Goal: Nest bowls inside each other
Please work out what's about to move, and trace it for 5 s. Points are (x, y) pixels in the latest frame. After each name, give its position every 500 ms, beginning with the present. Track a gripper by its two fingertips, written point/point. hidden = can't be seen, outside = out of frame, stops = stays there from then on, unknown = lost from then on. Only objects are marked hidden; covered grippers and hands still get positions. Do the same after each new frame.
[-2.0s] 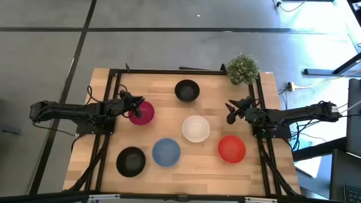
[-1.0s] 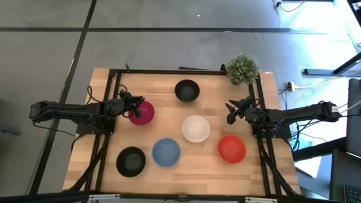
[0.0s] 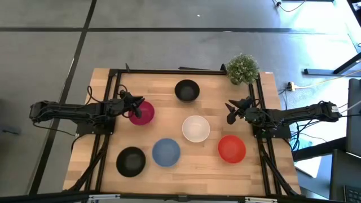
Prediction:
robot's right gripper: (226, 103)/(229, 100) (226, 103)/(229, 100) (226, 103)/(229, 100) (226, 103)/(229, 100) (226, 103)/(229, 100) (226, 103)/(229, 100) (226, 103)/(229, 100) (223, 104)/(225, 101) (228, 106)/(229, 101) (229, 129)/(229, 126) (232, 136)/(233, 131)

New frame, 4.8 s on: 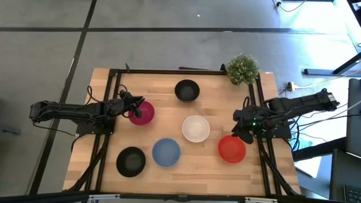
red bowl: (232, 149) (232, 149) (232, 149) (232, 149) (232, 149) (232, 149) (232, 149) (232, 148) (232, 147) (224, 142) (212, 131)
robot's right gripper: (232, 136)/(232, 132) (230, 136)/(232, 132) (231, 138)/(234, 130) (231, 137)/(233, 130) (230, 140)/(232, 132) (230, 140)/(232, 132) (230, 137)/(233, 130) (230, 138)/(233, 131) (232, 135)/(232, 135) (226, 132)/(226, 132) (213, 119)/(213, 119)

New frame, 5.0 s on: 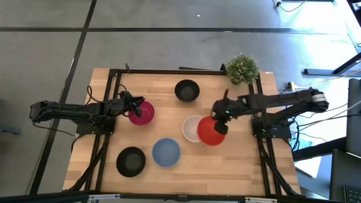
red bowl: (212, 131) (204, 130) (197, 129) (191, 128) stops
robot's right gripper: (213, 119)/(213, 119) (199, 114)/(199, 114) (194, 116)/(194, 116) (188, 118)/(188, 116) (187, 113)/(188, 107) (184, 100)/(185, 94) (185, 101)/(186, 95) (183, 103)/(184, 98) stops

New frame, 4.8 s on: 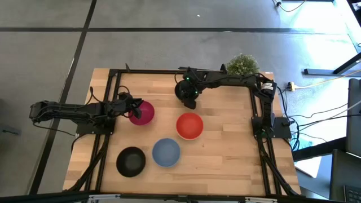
black bowl: (187, 91) (187, 91) (183, 89) (185, 91) (182, 87) (180, 90) (182, 99) (188, 102) (193, 109) (193, 117) (192, 122)
robot's right gripper: (182, 102)/(182, 98) (182, 103)/(183, 100) (182, 101)/(182, 101) (183, 101)/(183, 101) (180, 97)/(180, 97) (180, 102)/(180, 102) (184, 113)/(184, 113) (188, 121)/(187, 121) (194, 122)/(194, 122) (195, 130)/(195, 130) (194, 132)/(194, 132)

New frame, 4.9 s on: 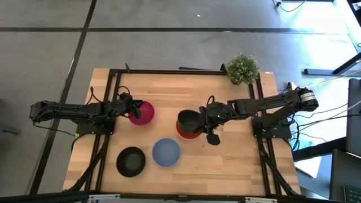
red bowl: (190, 126) (191, 125) (194, 122) (197, 120) stops
white bowl: (190, 127) (192, 126) (194, 124) (197, 121) stops
robot's left gripper: (143, 101)/(144, 102) (143, 101)/(144, 102) (143, 101)/(144, 102) (143, 101)/(144, 102) (143, 101)/(144, 102) (143, 101)/(144, 102) (144, 103)/(145, 104) (144, 98)/(145, 100) (134, 93)/(137, 97) (128, 99)/(131, 103) (130, 102)/(133, 106)
robot's right gripper: (194, 132)/(194, 132) (196, 134)/(196, 134) (197, 133)/(197, 133) (199, 130)/(199, 130) (196, 132)/(196, 129) (194, 133)/(194, 127) (186, 119)/(186, 112) (190, 118)/(189, 111) (191, 110)/(191, 104) (186, 99)/(186, 93) (186, 99)/(187, 92)

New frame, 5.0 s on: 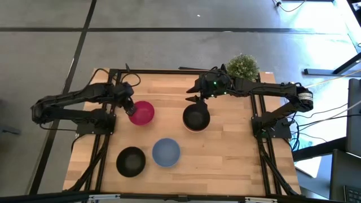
magenta bowl: (141, 113) (141, 113) (141, 113) (141, 113) (145, 112) (149, 110) (157, 110) (170, 112) (183, 114) (193, 115) (196, 116)
robot's left gripper: (130, 102)/(133, 106) (134, 100)/(137, 103) (135, 102)/(139, 105) (136, 102)/(139, 105) (138, 104)/(138, 104) (141, 104)/(141, 104) (149, 96)/(149, 96) (168, 96)/(168, 96) (183, 97)/(183, 97) (190, 103)/(190, 103) (192, 102)/(192, 102)
robot's right gripper: (186, 99)/(187, 92) (186, 99)/(187, 93) (186, 100)/(186, 94) (186, 100)/(186, 94) (186, 100)/(186, 94) (187, 101)/(188, 95) (204, 91)/(205, 85) (215, 91)/(217, 85) (221, 96)/(223, 90) stops

